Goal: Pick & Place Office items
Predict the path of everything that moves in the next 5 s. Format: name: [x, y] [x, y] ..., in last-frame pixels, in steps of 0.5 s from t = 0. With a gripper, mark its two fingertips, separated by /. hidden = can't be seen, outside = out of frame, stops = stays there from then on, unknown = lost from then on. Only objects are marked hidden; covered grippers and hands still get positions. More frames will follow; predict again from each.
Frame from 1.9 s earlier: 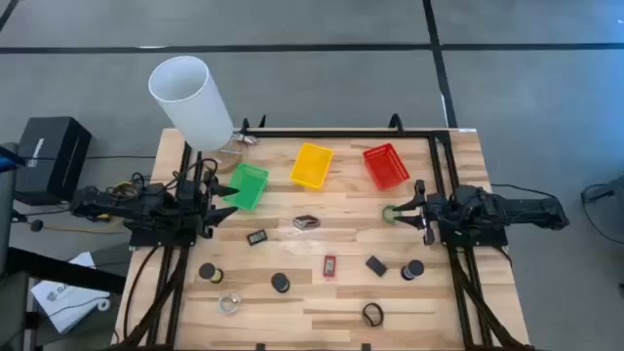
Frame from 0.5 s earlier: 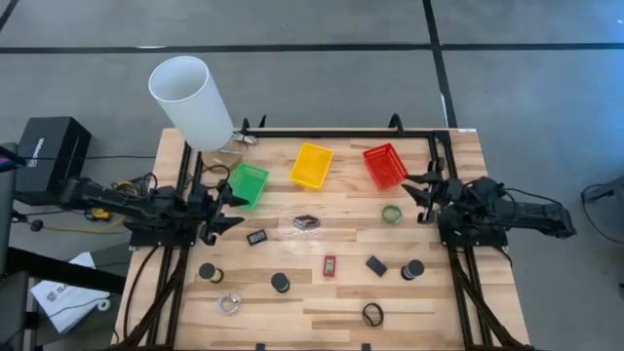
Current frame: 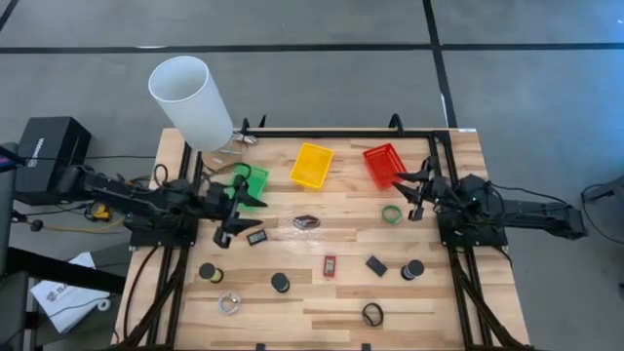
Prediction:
robot's left gripper: [268, 207]/[264, 222] [275, 218]/[277, 230] [260, 223]/[265, 238] [252, 229]/[258, 242] [250, 235]/[254, 245] [255, 232]/[259, 241] [254, 189]/[259, 197] [244, 181]/[249, 189] [241, 181]/[248, 192] [246, 170]/[254, 181] [266, 181]/[272, 191]

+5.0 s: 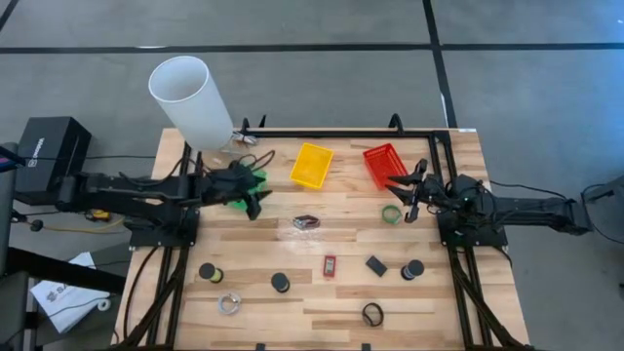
small maroon stapler: [306, 222] [306, 222] [306, 222] [306, 222] [306, 222] [306, 222] [306, 222] [307, 222] [309, 219] [319, 177] [312, 160]
robot's right gripper: [386, 185]/[387, 178] [372, 194]/[373, 188] [335, 200]/[336, 194] [311, 217]/[312, 203] [308, 223]/[308, 212] [310, 229]/[309, 218] [312, 231]/[311, 222] [310, 232]/[309, 225] [311, 230]/[311, 229] [321, 184]/[321, 183] [313, 166]/[313, 165]

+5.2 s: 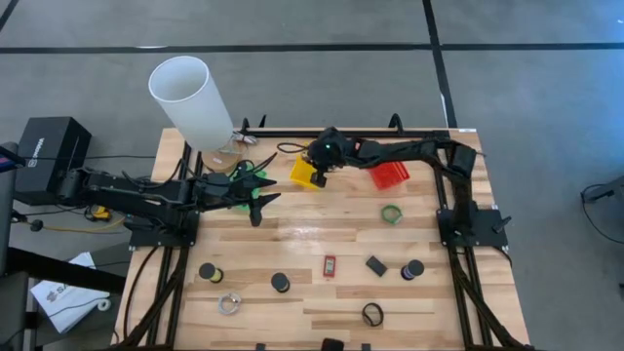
robot's right gripper: [308, 161]/[308, 161] [313, 162]/[313, 160] [312, 166]/[315, 158] [314, 164]/[318, 153] [337, 169]/[341, 157] [363, 207]/[365, 194] [374, 242]/[376, 229] [373, 254]/[377, 244] [371, 253]/[375, 243] [367, 254]/[368, 243] [391, 252]/[392, 240]

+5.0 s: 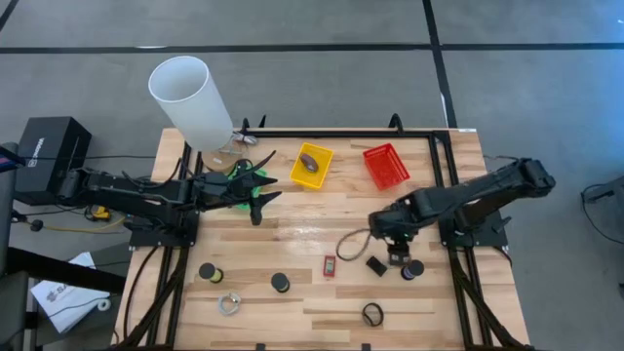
robot's right gripper: [391, 252]/[392, 240] [399, 246]/[398, 231] [401, 250]/[400, 239] [398, 250]/[397, 240] [389, 239]/[390, 226] [393, 254]/[390, 237] [405, 273]/[400, 257] [412, 277]/[408, 261] [420, 281]/[416, 264] stops

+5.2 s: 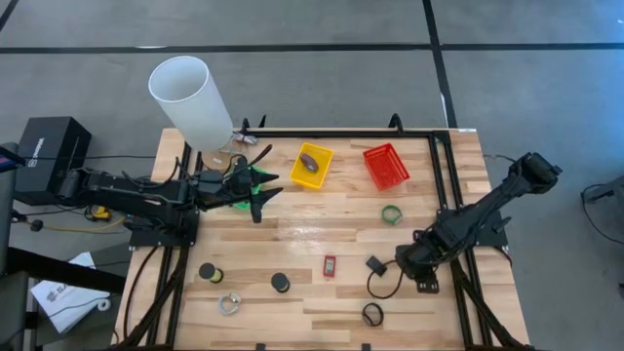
robot's right gripper: [419, 280]/[418, 264] [419, 280]/[420, 264] [419, 276]/[420, 260] [417, 276]/[418, 259] [418, 275]/[420, 259] [421, 273]/[422, 260] [420, 271]/[420, 258] [424, 266]/[423, 253] [423, 258]/[420, 245] [421, 240]/[418, 227] [413, 205]/[410, 193]

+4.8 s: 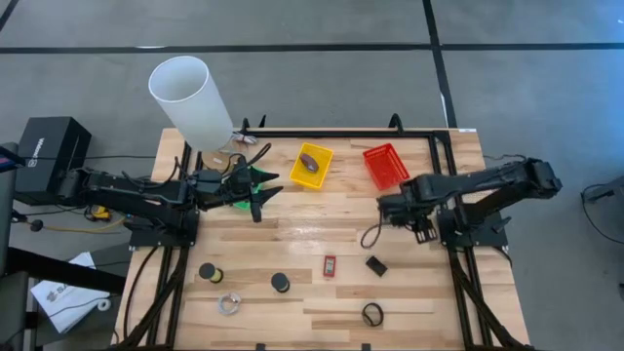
robot's right gripper: [416, 222]/[412, 210] [405, 179]/[403, 166] [394, 162]/[394, 151] [391, 164]/[390, 154] [394, 162]/[394, 150] [394, 159]/[395, 147] [389, 155]/[391, 143] [389, 155]/[391, 143] [395, 156]/[398, 144] [391, 156]/[396, 145] [375, 205]/[371, 192]

